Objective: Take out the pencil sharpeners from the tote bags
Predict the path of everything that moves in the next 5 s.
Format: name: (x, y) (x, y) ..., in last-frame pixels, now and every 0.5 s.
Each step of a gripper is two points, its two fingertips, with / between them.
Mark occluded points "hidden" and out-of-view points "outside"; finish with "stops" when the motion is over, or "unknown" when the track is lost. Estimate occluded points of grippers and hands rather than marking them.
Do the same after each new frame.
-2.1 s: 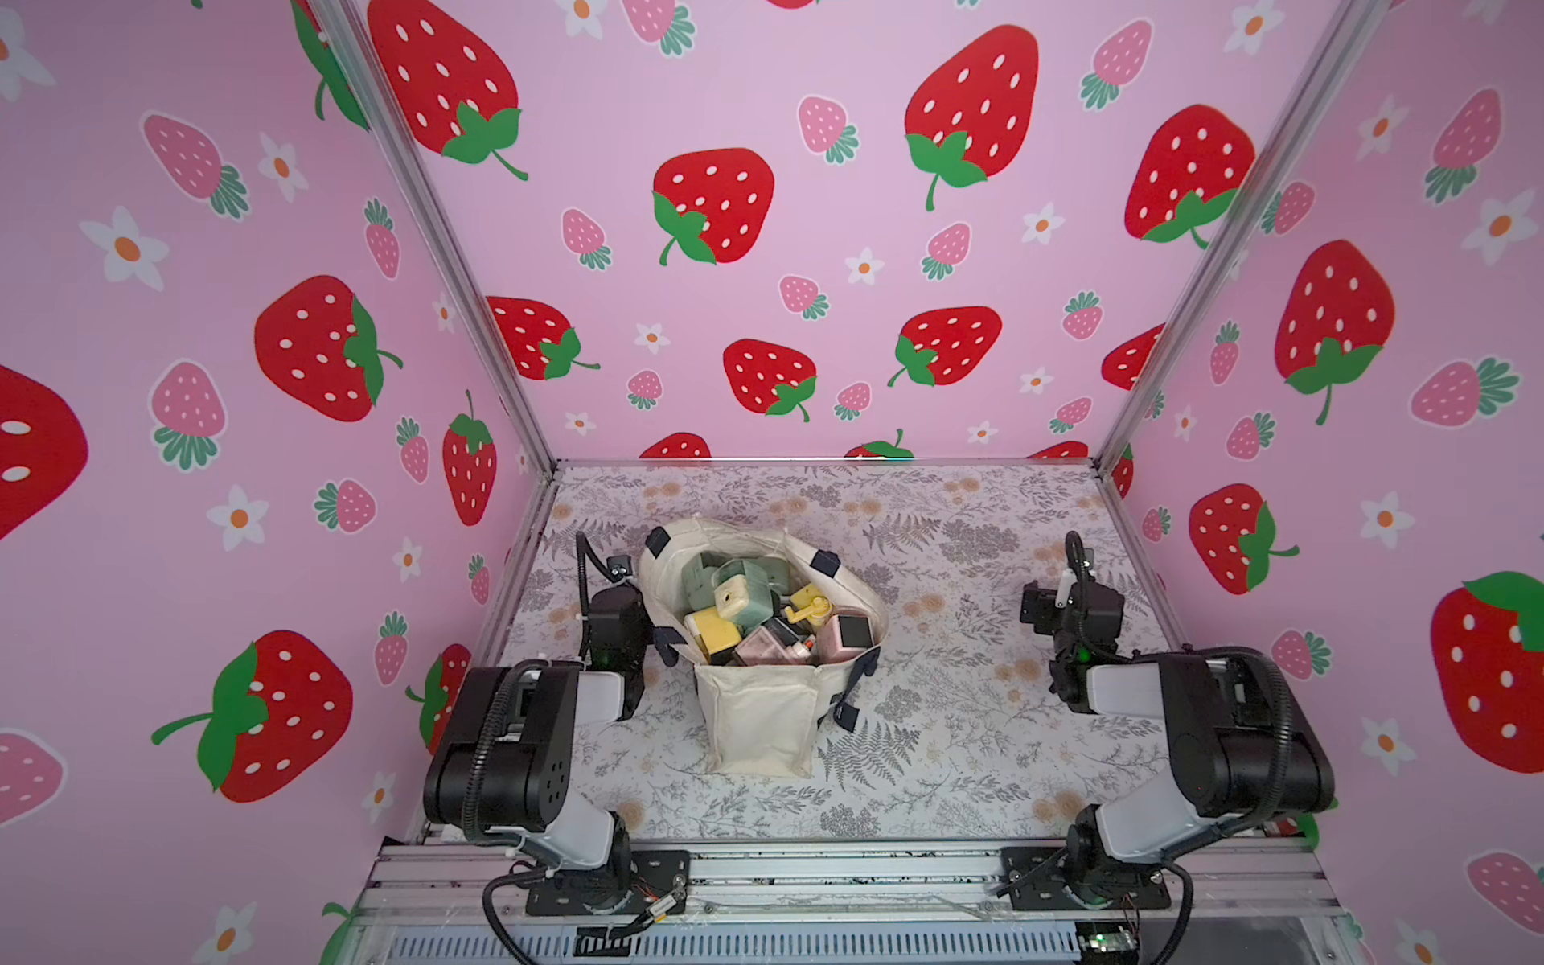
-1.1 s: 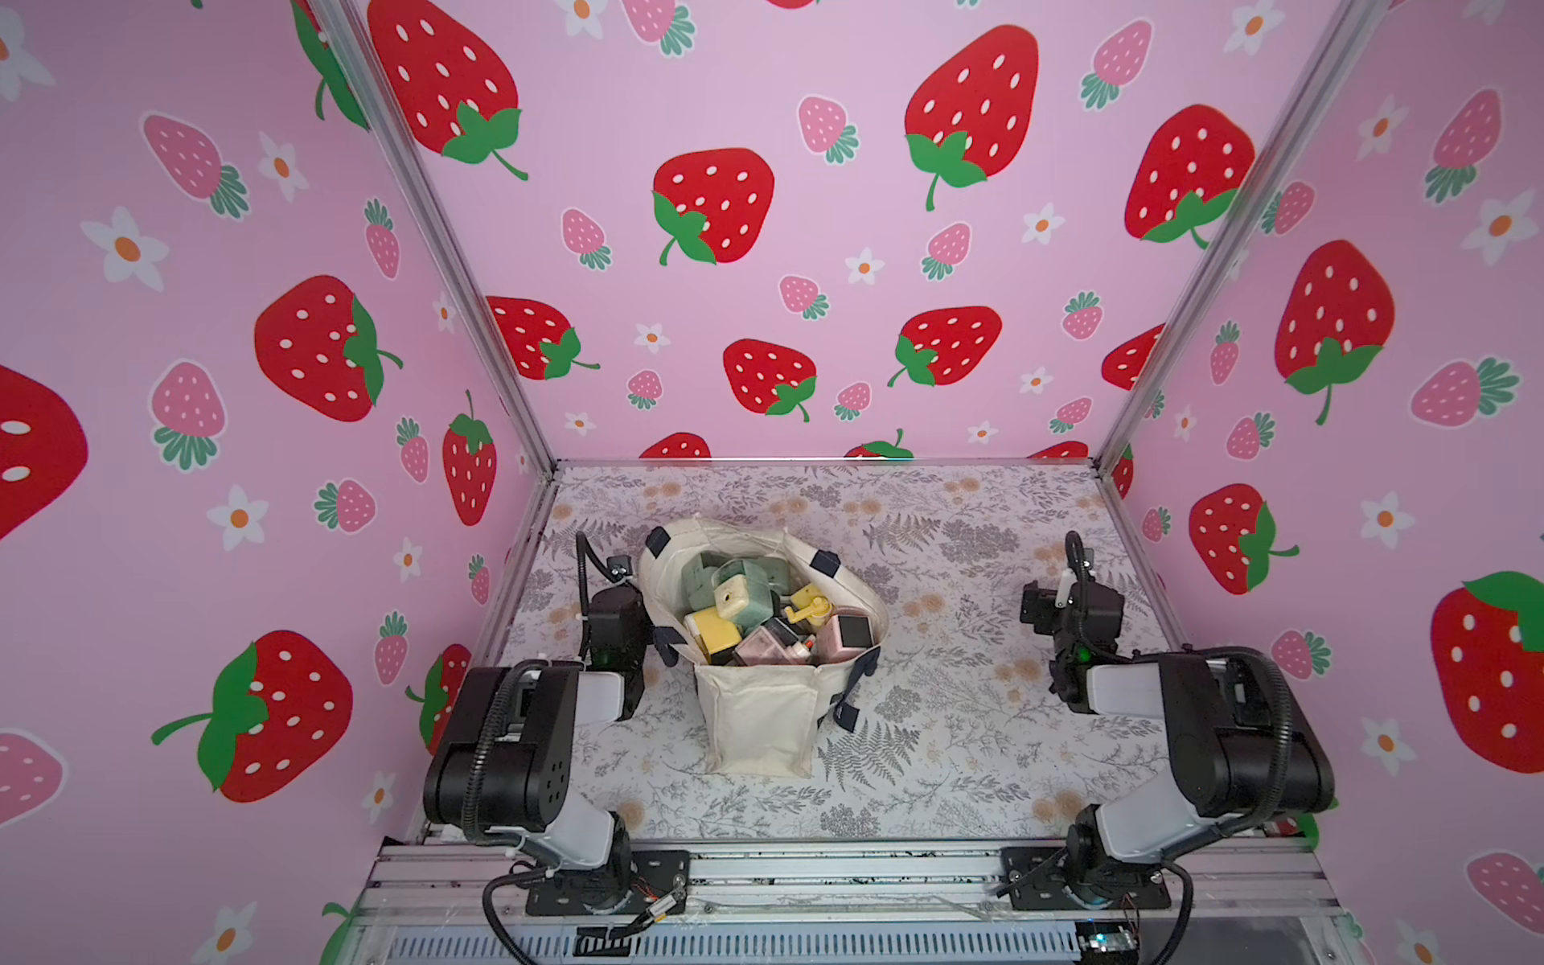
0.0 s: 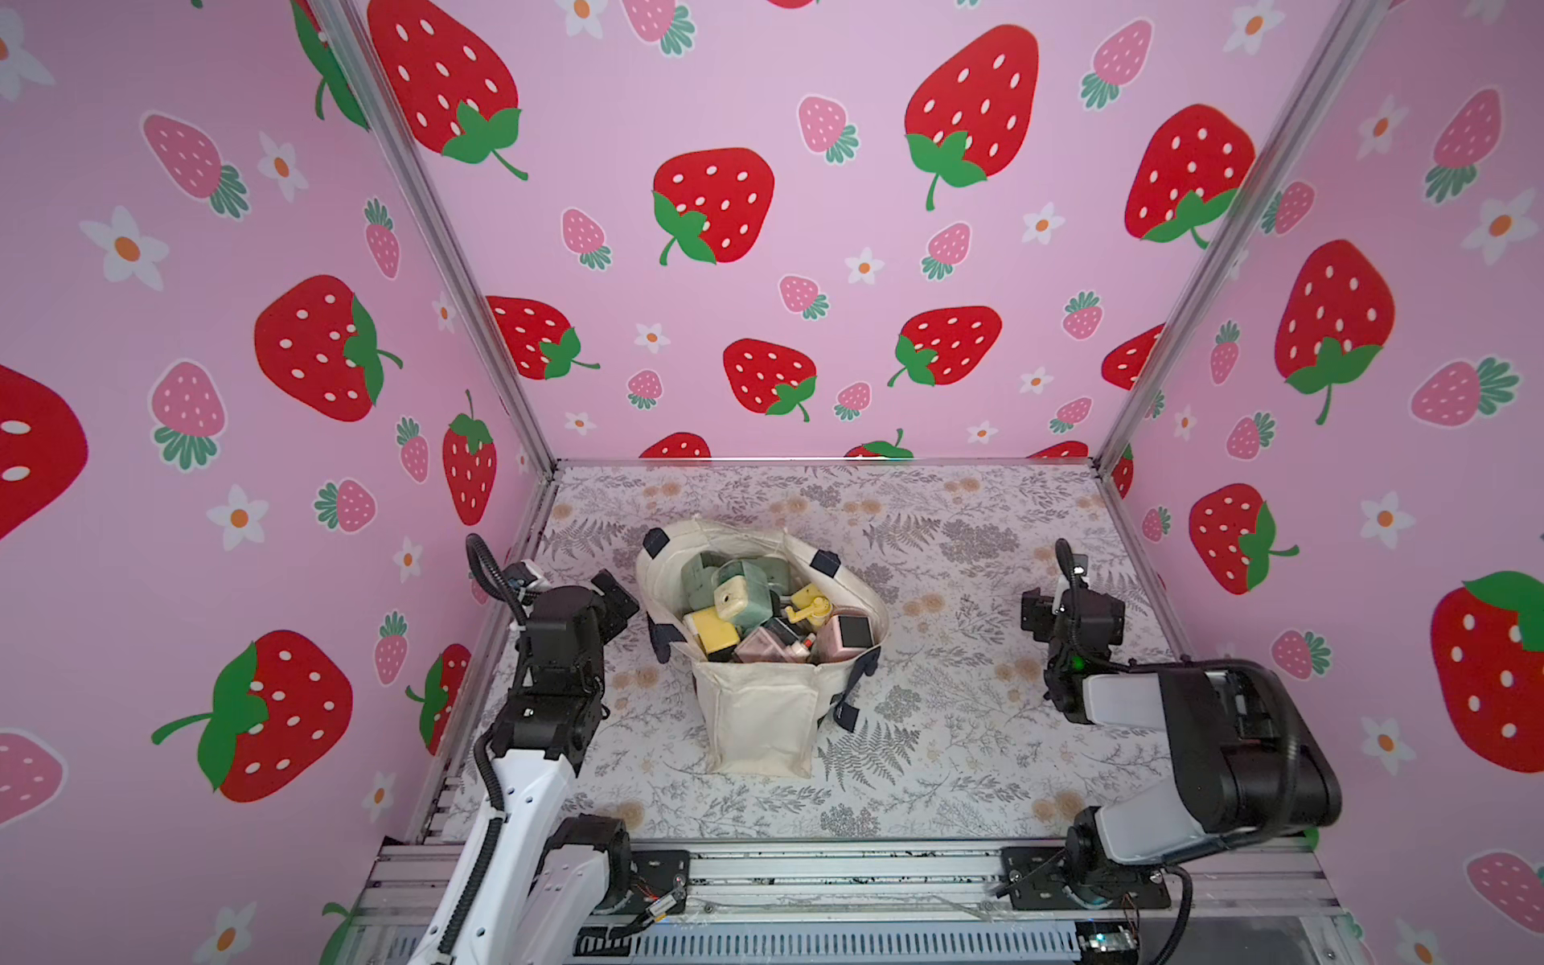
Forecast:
green and cream pencil sharpener: (745, 596) (745, 596) (745, 596) (745, 596) (744, 596) (743, 597) (747, 597) (767, 588) (777, 595) stops
rounded green pencil sharpener: (767, 574) (767, 574) (767, 574) (766, 574) (765, 574) (765, 574) (769, 573) (792, 566) (812, 568) stops
pink pencil sharpener: (844, 634) (844, 634) (844, 634) (843, 634) (843, 634) (841, 638) (834, 652) (806, 690) (815, 711) (784, 720) (786, 729)
robot's left gripper: (555, 613)/(607, 573) (555, 630)/(602, 584) (579, 582)/(634, 549) (624, 624)/(672, 602) (647, 623)/(659, 618) (663, 616)/(663, 616) (691, 567)/(691, 567) (710, 530)/(710, 529) (720, 524)/(720, 524) (752, 504)/(752, 504) (746, 518)/(746, 518)
robot's right gripper: (1039, 588)/(1099, 598) (1066, 512)/(1130, 529) (961, 511)/(996, 527) (859, 588)/(895, 581) (861, 596)/(895, 581) (849, 607)/(876, 591) (830, 626)/(830, 626) (803, 672)/(810, 656) (818, 662)/(837, 625) (765, 710)/(773, 678) (774, 721)/(786, 668)

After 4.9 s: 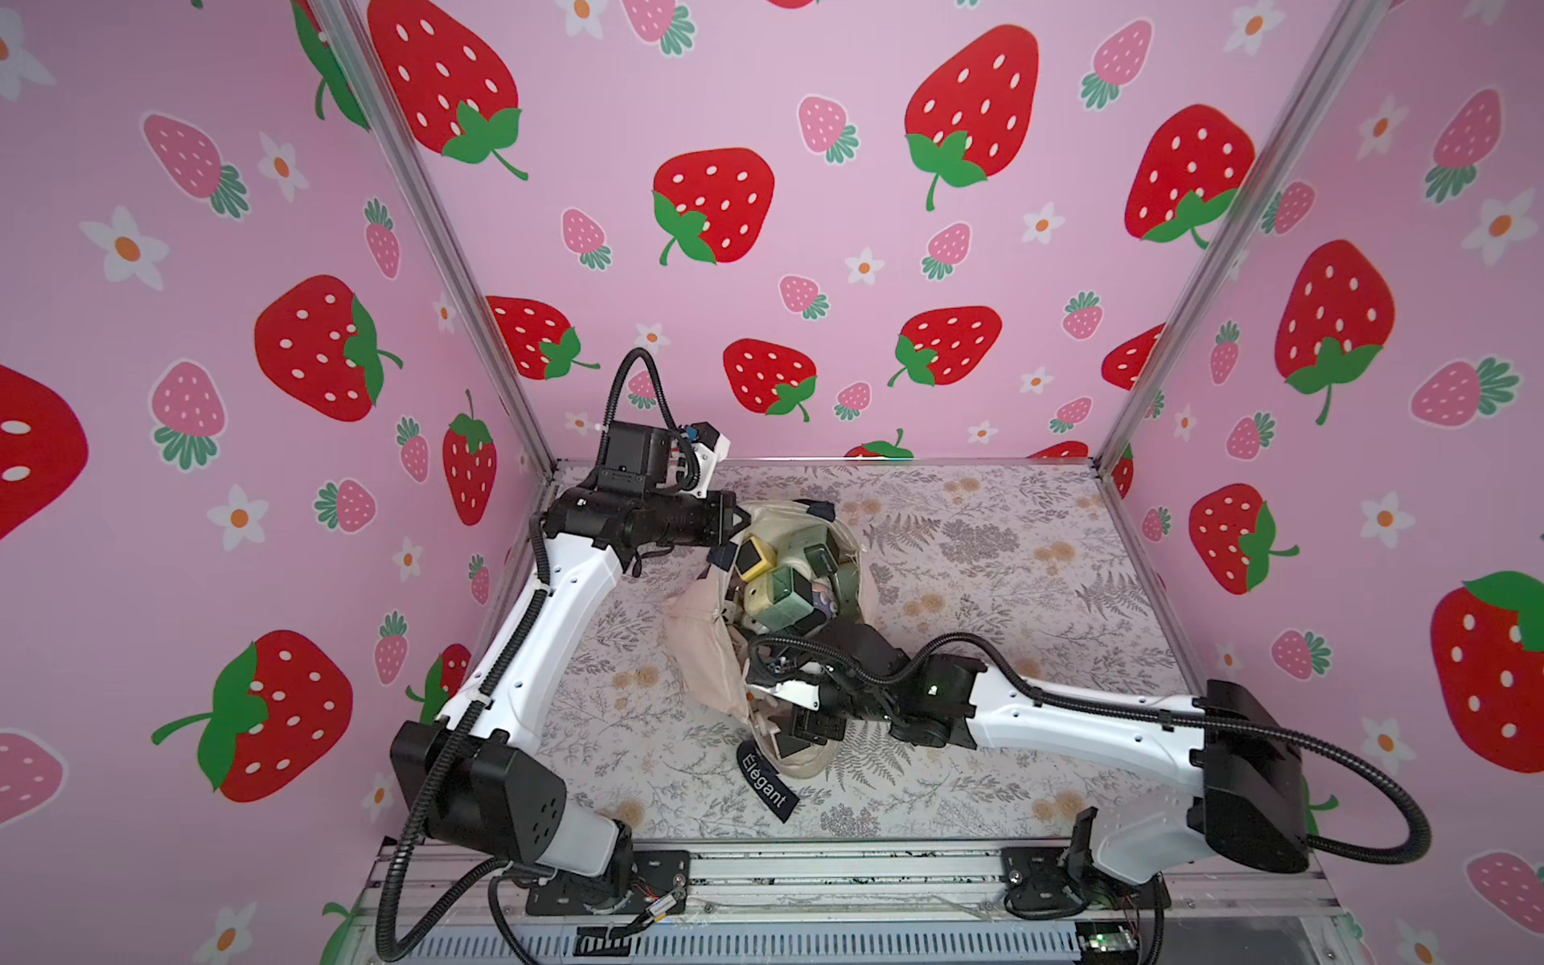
green and cream pencil sharpener: (779, 598) (775, 602) (769, 608) (762, 611) (762, 614) (760, 615) (757, 615) (771, 609) (841, 579) (946, 532) (909, 557)
robot's right gripper: (770, 718)/(781, 668) (798, 689)/(821, 630) (773, 629)/(801, 570) (755, 611)/(779, 552) (762, 647)/(775, 596) (760, 637)/(775, 597) (755, 639)/(767, 605) (767, 633)/(781, 597) (837, 607)/(861, 573) (941, 542)/(978, 531) (889, 567)/(918, 558)

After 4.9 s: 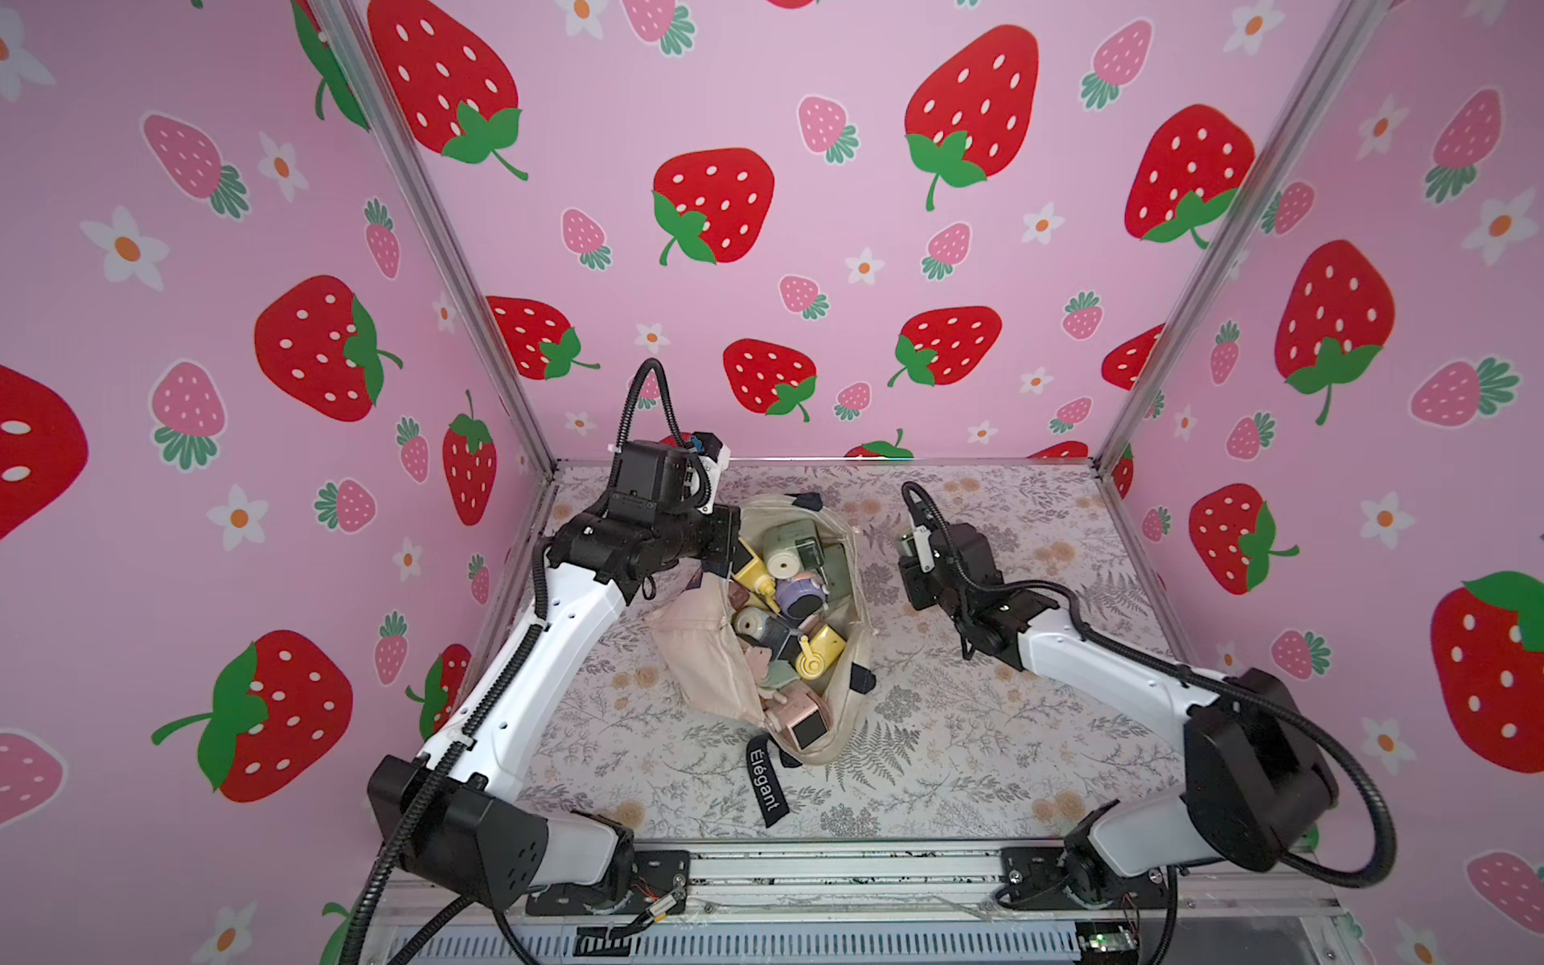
robot's right gripper: (905, 558)/(936, 549) (880, 575)/(907, 567) (881, 577)/(907, 573) (875, 578)/(910, 575) (900, 552)/(938, 550) (796, 627)/(826, 589) (784, 627)/(817, 593) (792, 596)/(838, 571) (769, 562)/(824, 541) stops

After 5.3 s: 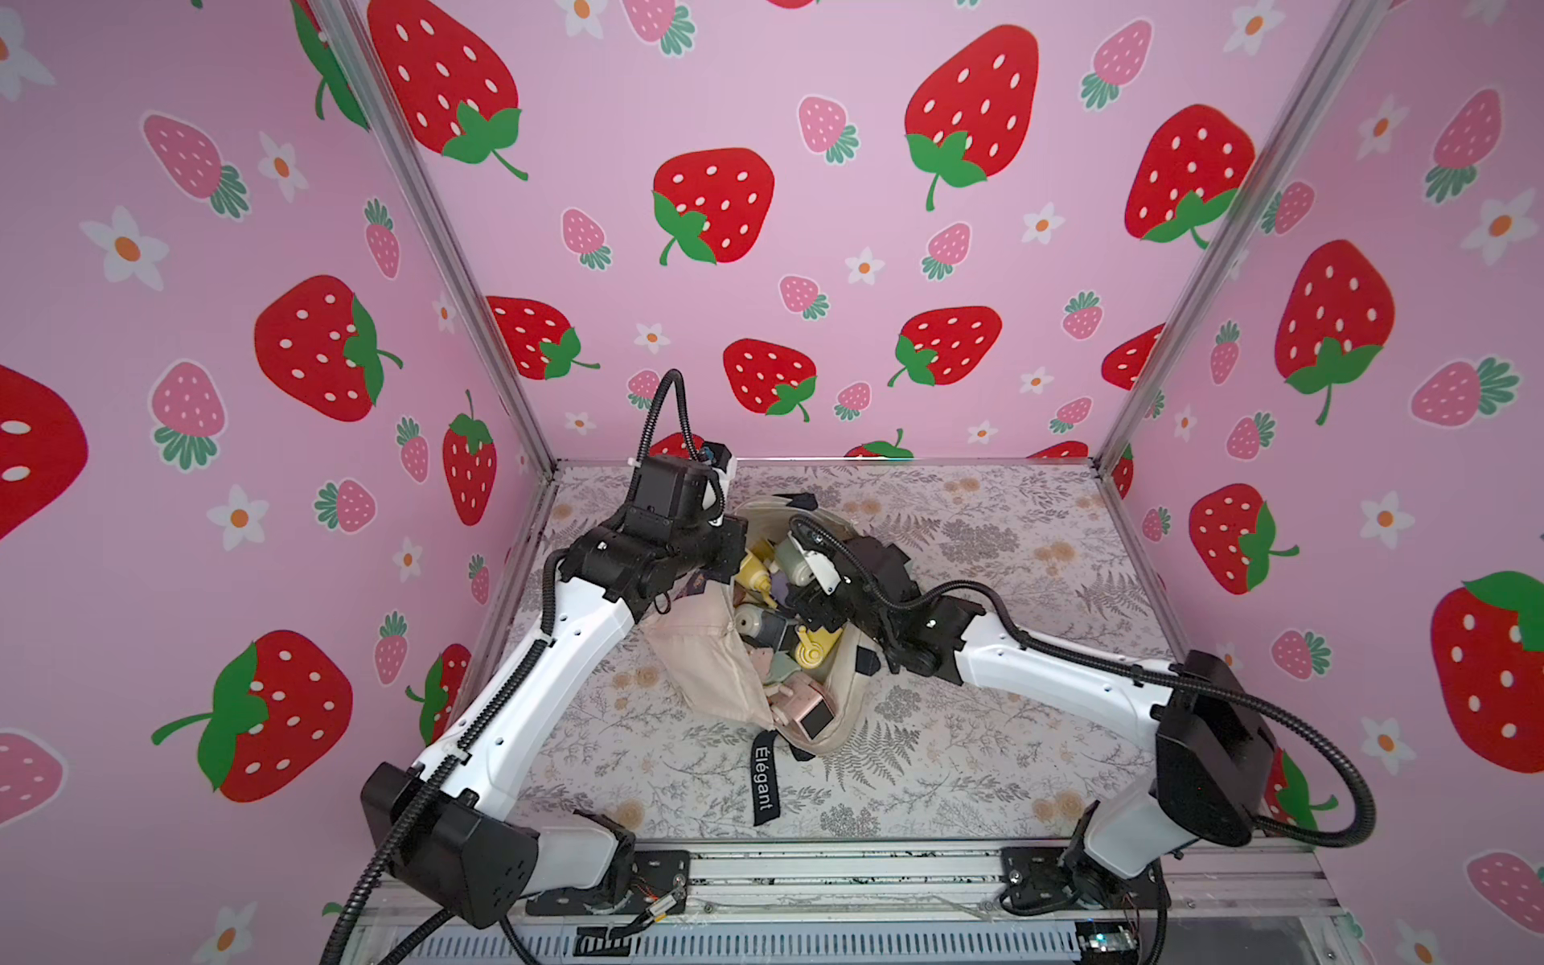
rounded green pencil sharpener: (799, 565) (825, 583) (949, 541) (970, 551) (950, 576) (947, 570) (947, 562) (942, 586) hidden hidden (943, 589)
robot's right gripper: (791, 580)/(835, 548) (799, 616)/(836, 567) (942, 541)/(999, 531) (951, 575)/(1002, 577) (936, 590)/(983, 594) (926, 593)/(972, 598) (927, 575)/(975, 580) (918, 590)/(972, 592) (910, 566)/(968, 565) (926, 571)/(986, 565) (945, 552)/(1010, 549)

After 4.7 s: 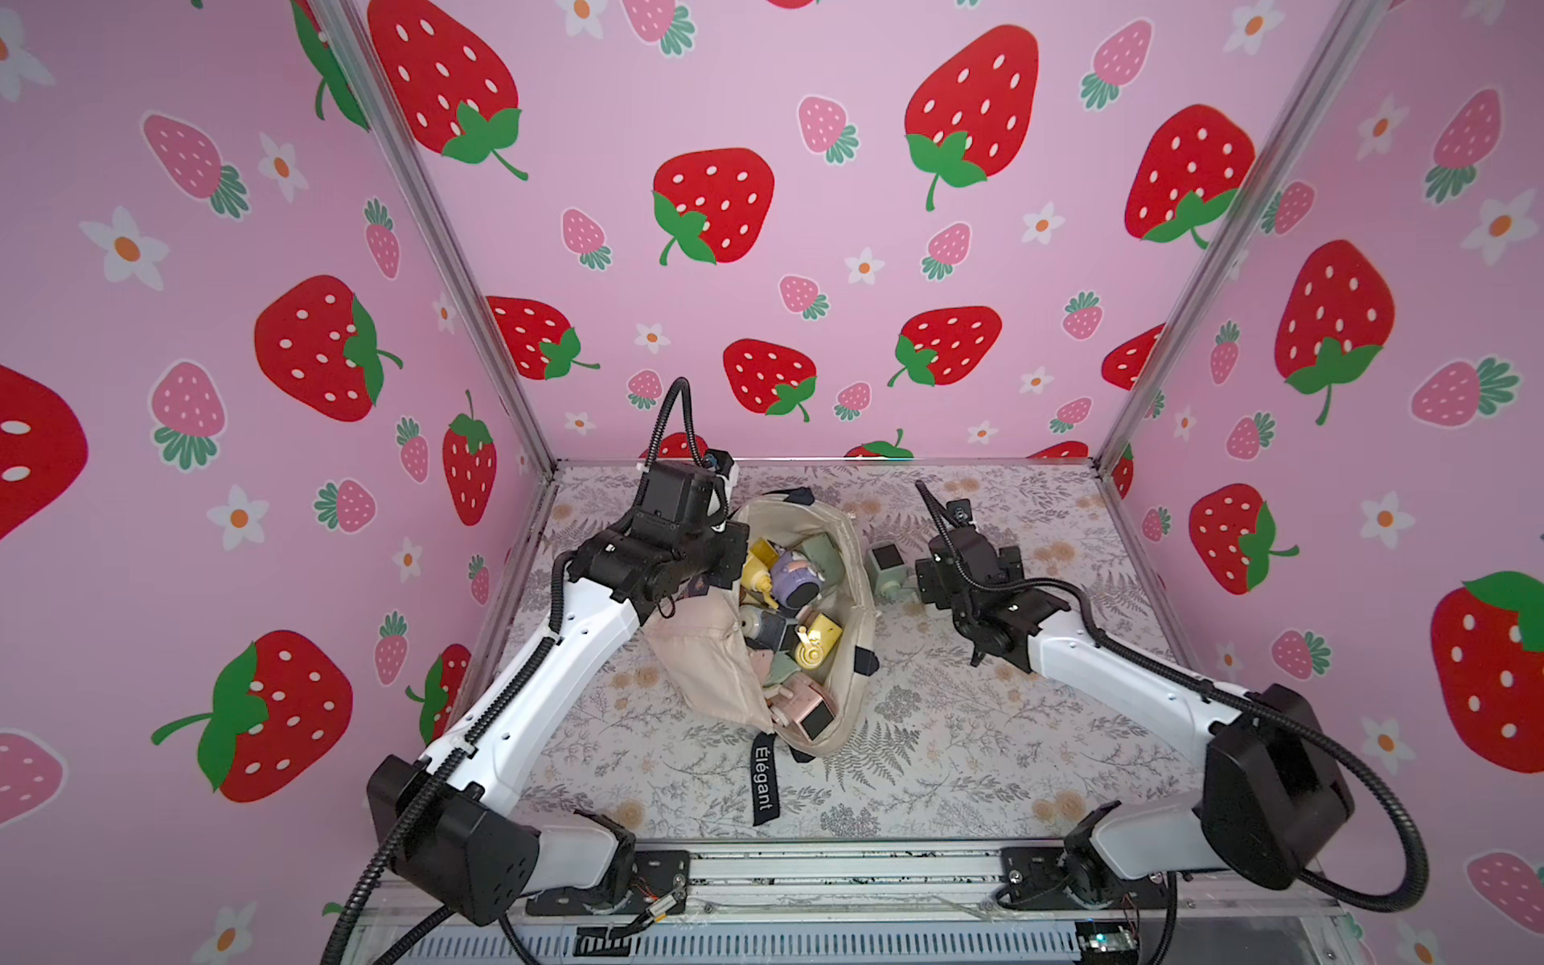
pink pencil sharpener: (803, 707) (803, 707) (803, 707) (803, 707) (803, 708) (804, 705) (808, 683) (900, 613) (1028, 577) (1012, 601) (999, 597)
robot's right gripper: (933, 560)/(995, 556) (914, 560)/(972, 549) (789, 651)/(817, 608) (794, 709)/(830, 664) (789, 731)/(827, 685) (802, 717)/(828, 687) (806, 705)/(831, 670) (883, 635)/(918, 610) (1006, 595)/(1045, 607) (994, 621)/(1030, 635) (985, 589)/(1020, 602)

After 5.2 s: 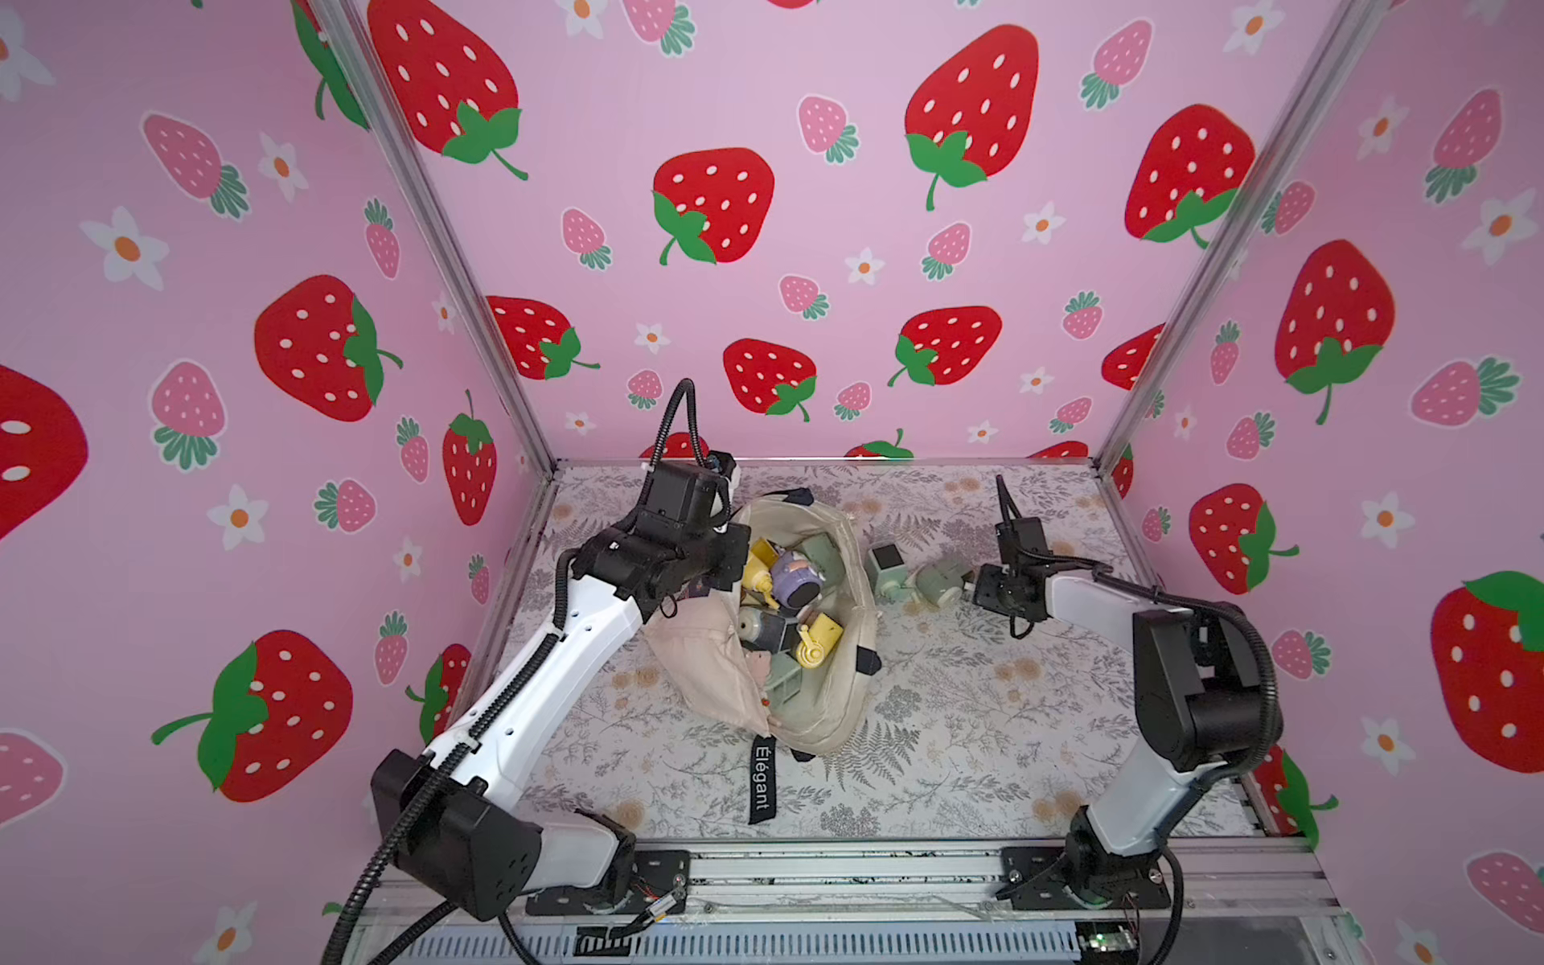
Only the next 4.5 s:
robot's right gripper: (984, 588)/(1018, 600) (975, 587)/(1021, 604) (930, 555)/(983, 558) (878, 593)/(920, 581) (820, 633)/(855, 604) (775, 644)/(811, 606) (819, 617)/(864, 577) (784, 659)/(818, 614) (739, 611)/(779, 573) (729, 578)/(757, 554)

